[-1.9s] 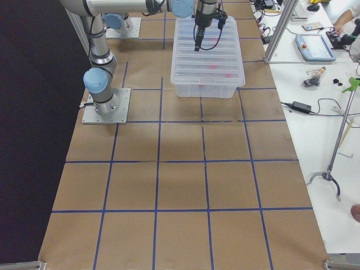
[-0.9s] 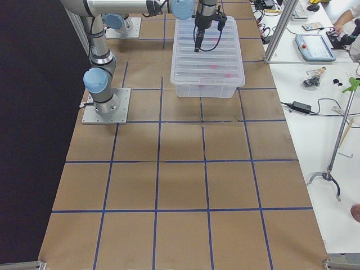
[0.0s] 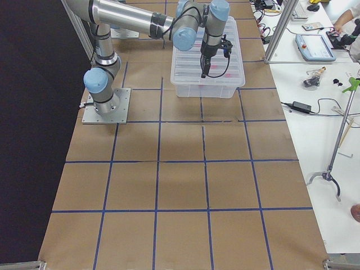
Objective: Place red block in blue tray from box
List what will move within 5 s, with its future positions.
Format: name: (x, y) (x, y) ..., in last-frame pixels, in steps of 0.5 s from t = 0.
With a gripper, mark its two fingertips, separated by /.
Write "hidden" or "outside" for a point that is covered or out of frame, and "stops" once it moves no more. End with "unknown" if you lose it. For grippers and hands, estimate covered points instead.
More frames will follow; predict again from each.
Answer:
clear plastic box lid: (207, 50) (207, 50) (207, 53) (207, 58) (207, 62) (207, 68) (207, 74) (207, 76) (206, 78) stops
right gripper: (202, 76)/(205, 76) (200, 86)/(204, 86) (200, 93)/(204, 93) (200, 97)/(204, 97) (200, 102)/(204, 102) (198, 109)/(203, 109) (197, 116)/(202, 116) (198, 109)/(202, 109) (199, 101)/(202, 101) (200, 92)/(203, 92) (199, 66)/(202, 66)

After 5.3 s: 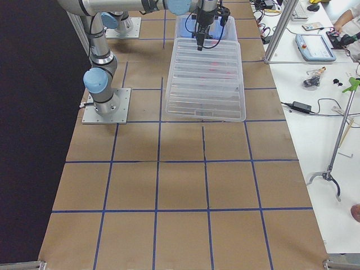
clear plastic box lid: (206, 79) (206, 79) (206, 79) (206, 79) (206, 79) (206, 79) (206, 79) (206, 79) (206, 79) (207, 76) (208, 72)
right gripper: (199, 49)/(201, 49) (197, 48)/(200, 48) (197, 50)/(200, 50) (198, 59)/(201, 59) (200, 69)/(203, 69) (201, 94)/(204, 94) (200, 129)/(205, 129) (197, 132)/(201, 133) (193, 131)/(198, 132) (195, 126)/(199, 127) (197, 120)/(201, 120)

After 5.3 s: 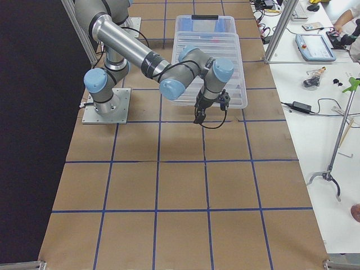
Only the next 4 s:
clear plastic box lid: (209, 69) (208, 63) (207, 56) (207, 51) stops
right gripper: (197, 116)/(202, 117) (198, 109)/(202, 109) (198, 101)/(202, 101) (198, 94)/(202, 95) (199, 89)/(203, 90) (203, 75)/(206, 76) (201, 62)/(204, 62) (196, 50)/(199, 50) (193, 49)/(196, 49)

